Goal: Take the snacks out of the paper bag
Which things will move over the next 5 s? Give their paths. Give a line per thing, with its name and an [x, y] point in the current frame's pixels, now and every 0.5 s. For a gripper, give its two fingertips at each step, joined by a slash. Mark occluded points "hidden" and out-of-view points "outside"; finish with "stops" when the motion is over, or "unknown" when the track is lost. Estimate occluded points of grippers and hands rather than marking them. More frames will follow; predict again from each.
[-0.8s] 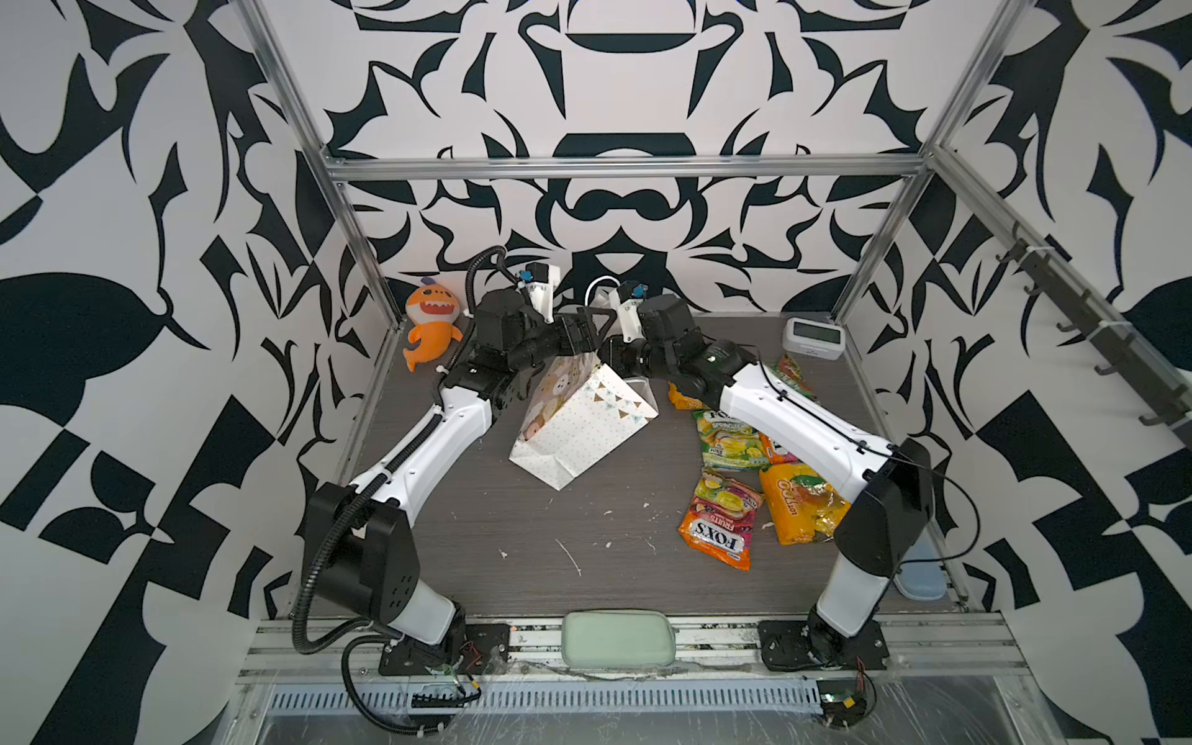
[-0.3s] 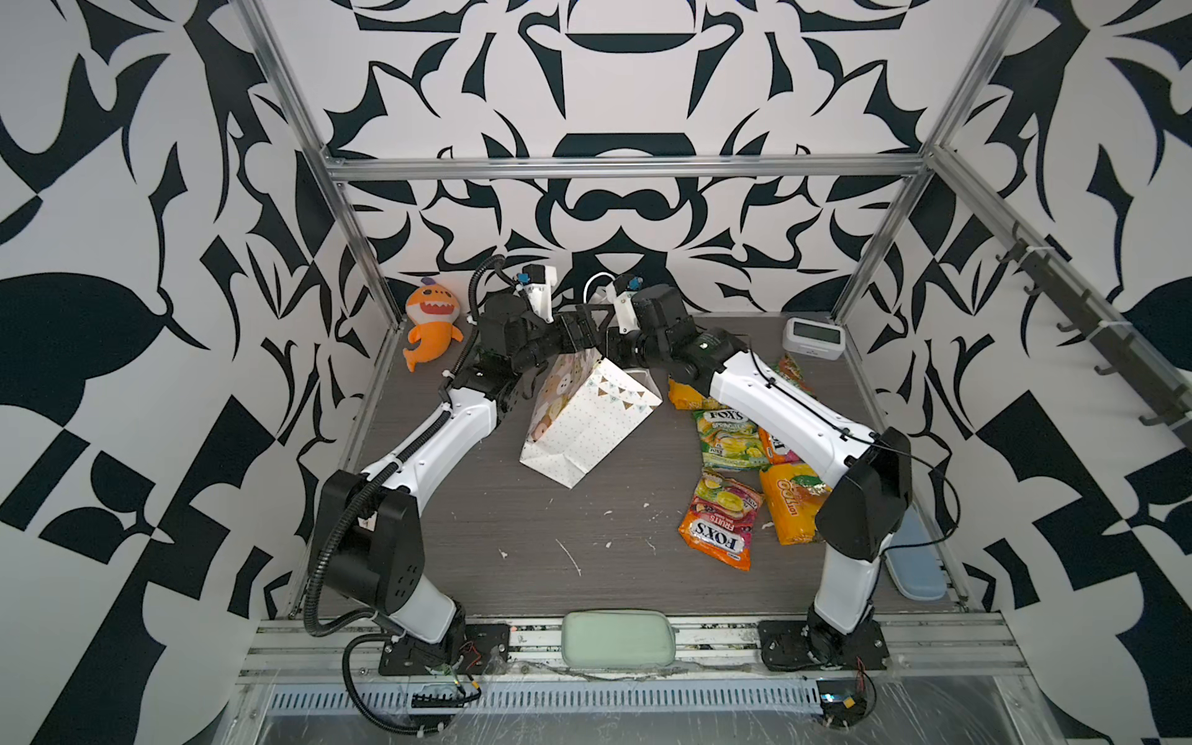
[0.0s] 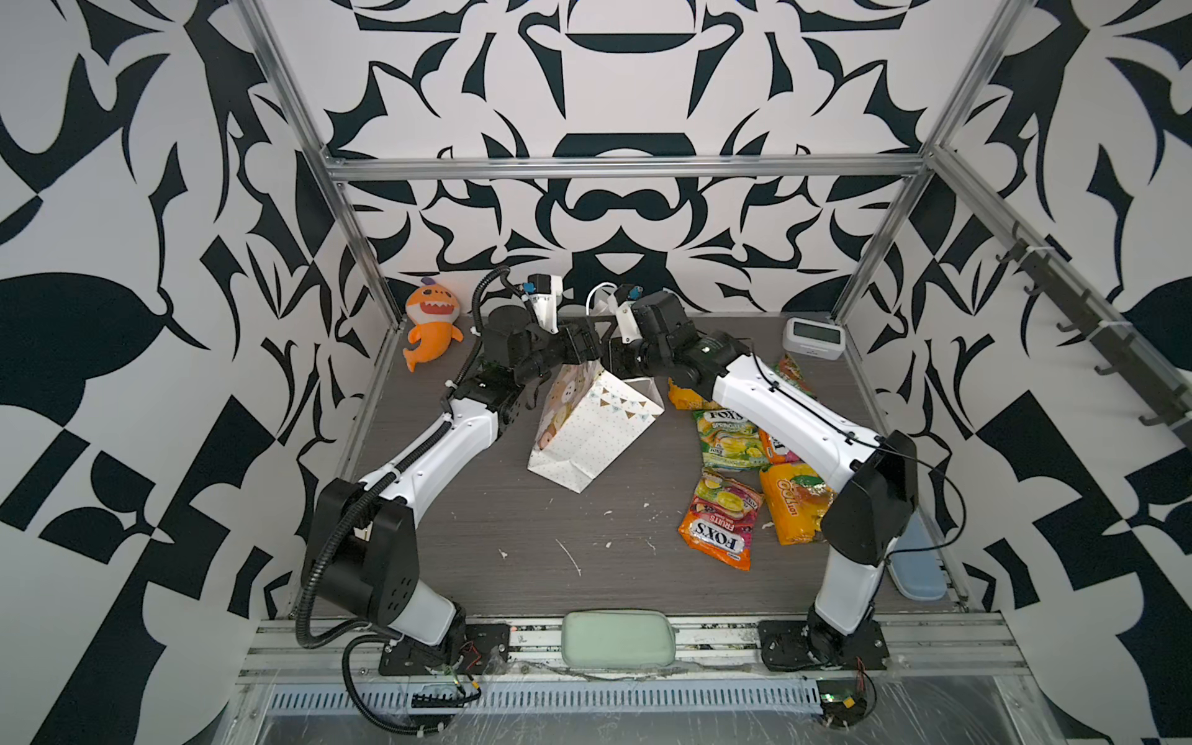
white paper bag: [596, 402] [605, 389] [603, 389] [597, 388] [590, 392] [568, 399] [560, 423] [557, 436] stops
robot's left gripper: [587, 321]/[618, 320] [575, 334]/[604, 336] [569, 335]/[600, 337] [568, 335]/[601, 337] [580, 326]/[619, 331] [592, 310]/[630, 316] [580, 327]/[620, 335] [590, 348]/[629, 354] stops
robot's right gripper: [597, 357]/[601, 356] [646, 325]/[664, 322] [656, 365]/[676, 368] [646, 369]/[654, 371] [631, 366]/[631, 366] [635, 376]/[635, 376] [651, 371]/[669, 371] [653, 381]/[668, 382] [607, 388]/[619, 389] [605, 387]/[618, 390] [625, 376]/[641, 381]

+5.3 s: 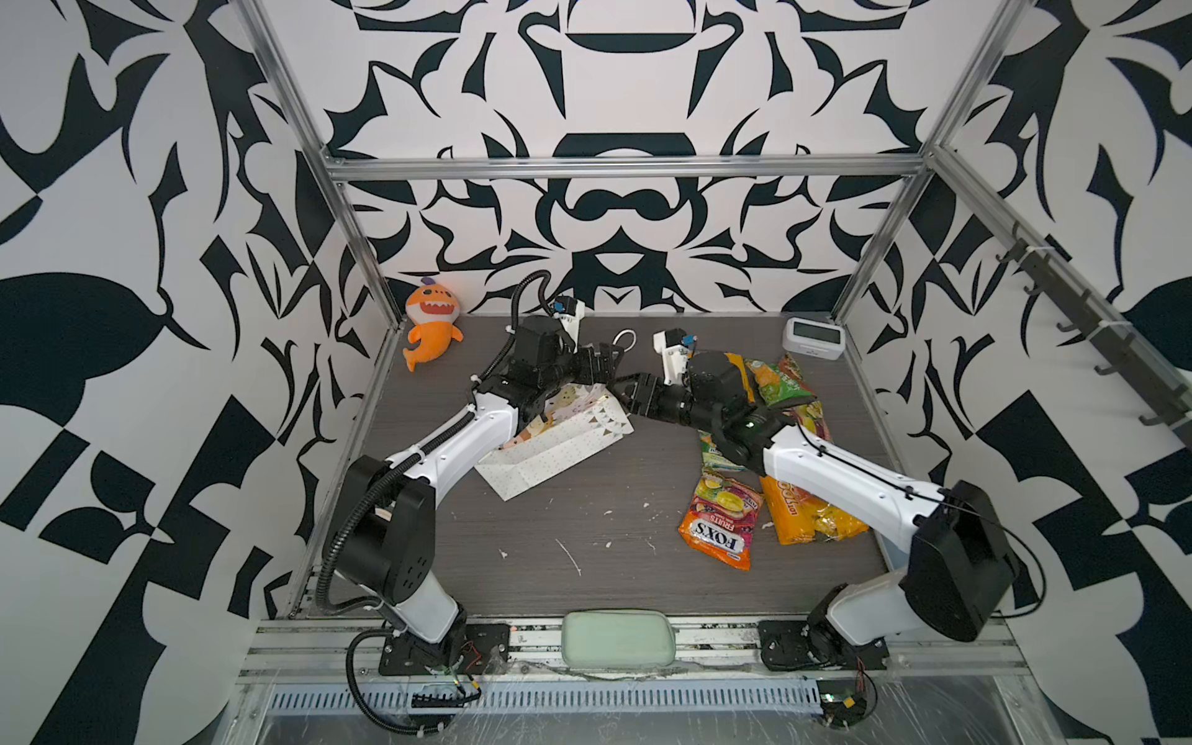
white paper bag: [553, 434] [551, 432] [538, 419] [539, 408] [547, 402] [585, 390] [620, 379] [606, 381] stops
robot's left gripper: [585, 348]/[625, 352] [585, 349]/[626, 353] [575, 346]/[617, 349] [569, 344]/[612, 346] [592, 332]/[634, 337] [498, 327]/[544, 321] [512, 373]/[544, 369] [533, 404]/[558, 400] [517, 396]/[549, 391] [451, 360]/[505, 356] [419, 447]/[471, 436]
robot's right gripper: [608, 385]/[624, 390] [597, 389]/[602, 390] [591, 388]/[591, 388] [584, 387]/[584, 387] [595, 398]/[595, 398] [605, 386]/[605, 386] [606, 357]/[606, 357] [567, 382]/[568, 381] [558, 374]/[593, 352] [677, 353]/[731, 335] [766, 448]/[818, 452]

